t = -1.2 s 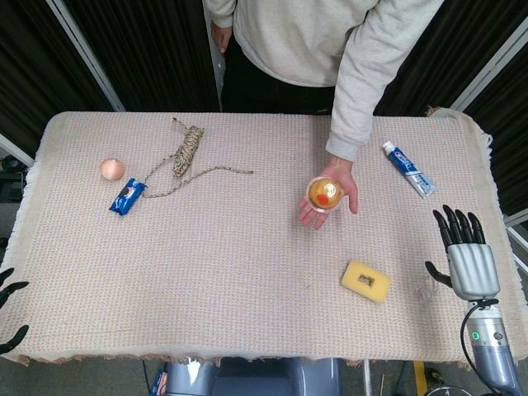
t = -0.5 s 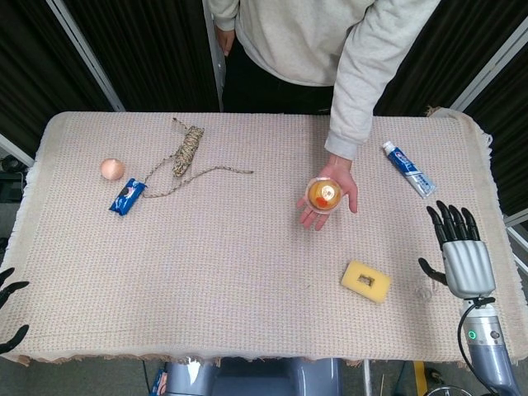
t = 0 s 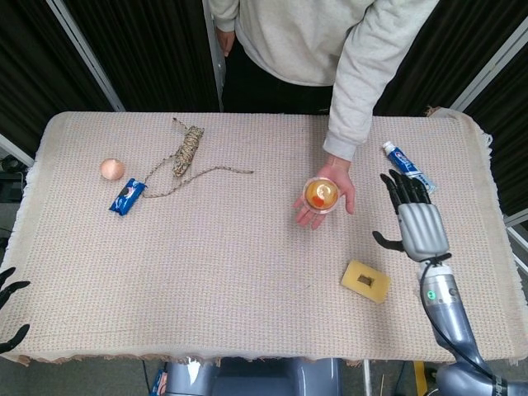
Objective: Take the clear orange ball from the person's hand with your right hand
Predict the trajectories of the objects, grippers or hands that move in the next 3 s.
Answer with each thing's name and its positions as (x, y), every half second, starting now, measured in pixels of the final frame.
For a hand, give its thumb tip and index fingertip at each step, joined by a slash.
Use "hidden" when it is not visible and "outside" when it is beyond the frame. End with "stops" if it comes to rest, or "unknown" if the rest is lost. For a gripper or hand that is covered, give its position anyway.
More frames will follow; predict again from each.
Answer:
clear orange ball: (321, 195) (317, 194) (315, 194) (315, 193) (320, 195) (355, 209) (409, 232)
right robot hand: (374, 232)/(380, 174) (314, 225)/(312, 176) (305, 217)/(302, 178) (303, 206)/(303, 181) (307, 204)/(308, 185) (342, 218)/(345, 199) (396, 238)/(401, 221)
human hand on the right: (351, 214)/(314, 229) (346, 212)/(309, 227) (344, 212)/(306, 227) (343, 213)/(305, 228) (341, 213)/(303, 228) (341, 214)/(301, 227) (342, 215)/(299, 225)

